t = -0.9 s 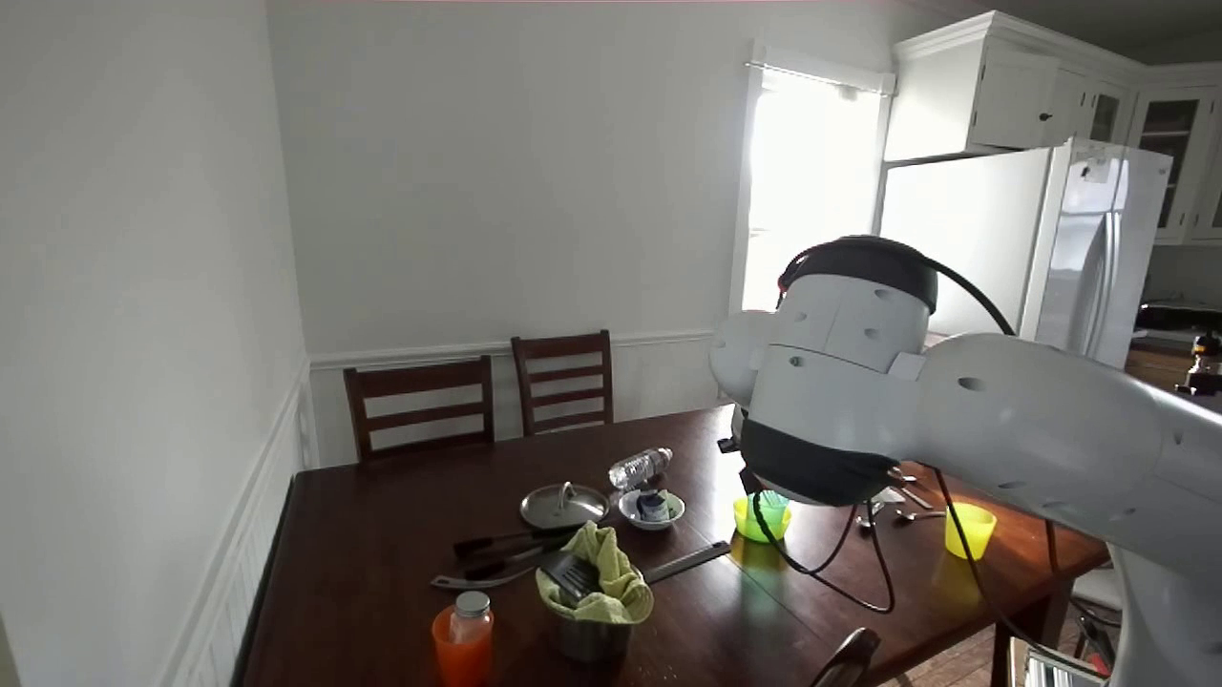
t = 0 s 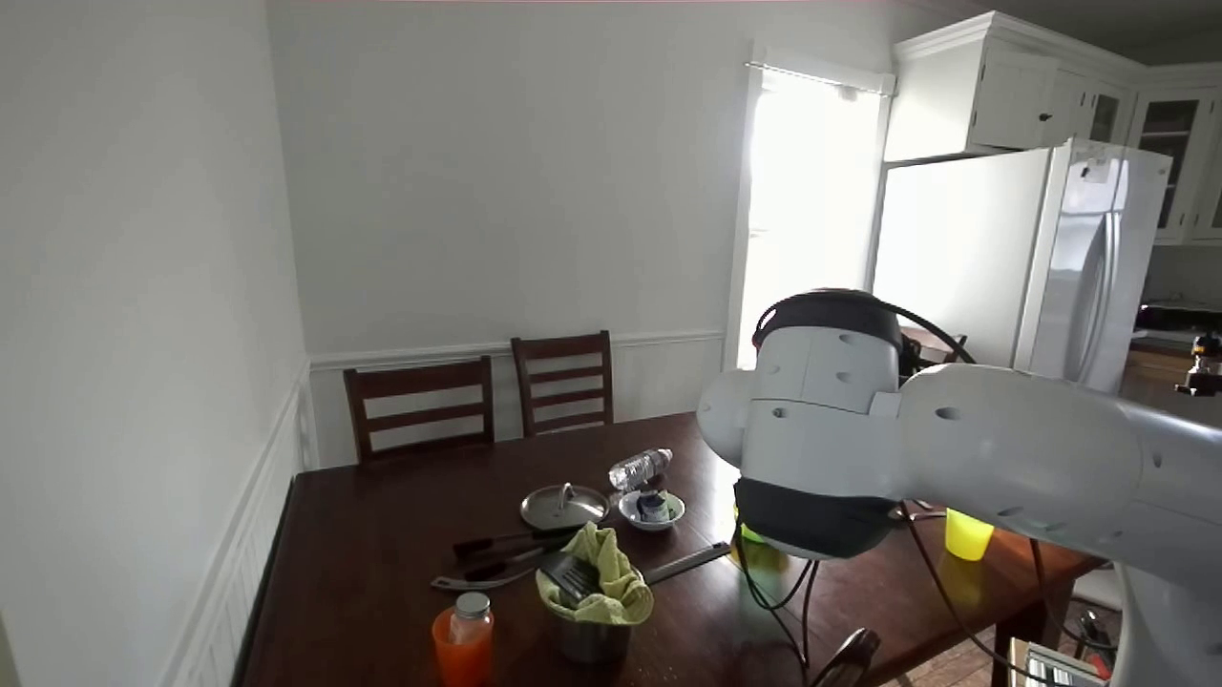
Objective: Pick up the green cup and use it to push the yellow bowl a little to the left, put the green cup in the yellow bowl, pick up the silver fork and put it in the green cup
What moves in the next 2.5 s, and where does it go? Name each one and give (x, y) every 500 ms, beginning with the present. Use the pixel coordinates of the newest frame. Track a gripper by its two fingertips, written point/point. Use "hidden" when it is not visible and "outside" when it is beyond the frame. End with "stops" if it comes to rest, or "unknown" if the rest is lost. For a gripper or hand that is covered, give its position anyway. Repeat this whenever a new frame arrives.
gripper: (761, 447)/(739, 450) (774, 436)/(732, 441) (775, 419)/(734, 427) stops

